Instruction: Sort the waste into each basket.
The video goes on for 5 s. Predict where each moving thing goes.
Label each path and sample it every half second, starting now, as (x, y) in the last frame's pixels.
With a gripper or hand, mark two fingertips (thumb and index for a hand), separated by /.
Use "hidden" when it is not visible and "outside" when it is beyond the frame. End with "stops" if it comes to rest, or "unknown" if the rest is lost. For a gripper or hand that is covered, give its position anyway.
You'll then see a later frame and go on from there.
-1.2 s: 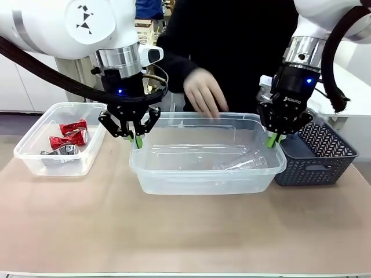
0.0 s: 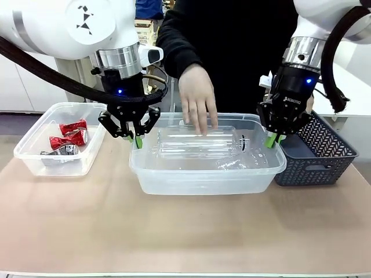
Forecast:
clear plastic bin: (207, 154) (207, 154) (207, 154) (207, 154) (207, 154) (207, 154) (199, 144) (196, 141) stops
crumpled clear plastic bottle: (242, 165) (242, 165) (242, 166) (242, 166) (242, 166) (242, 166) (229, 151) (225, 145) stops
clear bottle with black neck ring: (201, 142) (202, 147) (203, 151) (203, 152) (203, 152) (203, 152) (195, 142) stops
bottle with pink label and blue cap: hidden hidden (203, 118) (198, 128) (196, 133) (196, 133) (186, 127) (181, 126) stops
hand on the left: (209, 114)/(216, 129) (206, 116)/(212, 131) (203, 119)/(208, 134) (173, 110)/(170, 118) (163, 109)/(157, 117) (166, 113)/(162, 127) (155, 104)/(162, 128) (153, 108)/(161, 131) stops
hand on the right: (303, 104)/(308, 113) (281, 98)/(287, 107) (259, 92)/(265, 102) (237, 90)/(240, 102) (236, 93)/(231, 111) (247, 98)/(233, 125) (238, 101)/(228, 126) (234, 107)/(227, 129) (233, 110)/(226, 130) stops
robot's left gripper: (140, 146)/(137, 146) (140, 146)/(137, 146) (140, 146)/(137, 146) (140, 146)/(137, 146) (140, 146)/(137, 146) (140, 146)/(137, 146) (139, 142)/(136, 142) (140, 137)/(137, 137) (141, 137)/(138, 137) (140, 137)/(138, 137) (146, 135)/(135, 137)
robot's right gripper: (272, 149)/(269, 148) (272, 149)/(269, 148) (272, 149)/(269, 148) (272, 149)/(269, 148) (272, 149)/(269, 148) (272, 149)/(269, 148) (255, 135)/(253, 134) (244, 136)/(242, 135) (247, 132)/(244, 131) (246, 132)/(244, 132) (255, 130)/(235, 122)

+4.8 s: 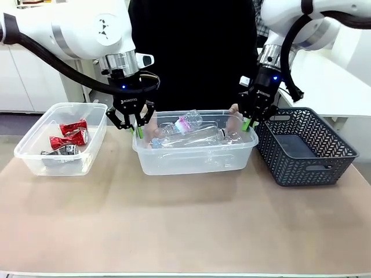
clear plastic bin: (195, 142) (198, 142) (198, 144) (197, 144) (195, 144) (194, 137) (173, 120) (134, 137) (130, 139) stops
crumpled clear plastic bottle: (224, 147) (227, 149) (228, 151) (225, 152) (223, 151) (222, 146) (179, 136) (122, 150) (116, 152) stops
clear bottle with black neck ring: (192, 140) (195, 141) (196, 142) (194, 143) (193, 143) (193, 138) (164, 120) (136, 134) stops
bottle with pink label and blue cap: (179, 126) (181, 128) (183, 129) (181, 129) (180, 129) (181, 124) (176, 108) (154, 127) (151, 129) stops
hand on the left: (153, 111)/(158, 133) (152, 109)/(159, 132) (157, 113)/(162, 133) (157, 113)/(161, 133) (155, 113)/(159, 133) (156, 108)/(161, 127) (146, 87)/(148, 99) (141, 101)/(136, 106) outside outside outside
hand on the right: (232, 110)/(225, 130) (235, 111)/(228, 132) (235, 114)/(229, 134) (234, 114)/(228, 134) (232, 114)/(226, 134) (233, 112)/(225, 130) (213, 115)/(209, 141) (165, 133)/(166, 155) (214, 124)/(214, 136) outside outside
robot's left gripper: (151, 133)/(127, 136) (154, 125)/(126, 130) (152, 115)/(122, 123) (153, 116)/(123, 123) (153, 113)/(122, 121) (133, 114)/(96, 124) (137, 102)/(102, 116) (51, 53)/(48, 96) (75, 69)/(62, 107) (71, 68)/(58, 106) (71, 68)/(58, 106)
robot's right gripper: (255, 133)/(237, 127) (254, 123)/(232, 114) (253, 119)/(231, 110) (253, 119)/(231, 111) (257, 116)/(236, 107) (307, 115)/(289, 101) (302, 108)/(291, 86) outside outside outside outside

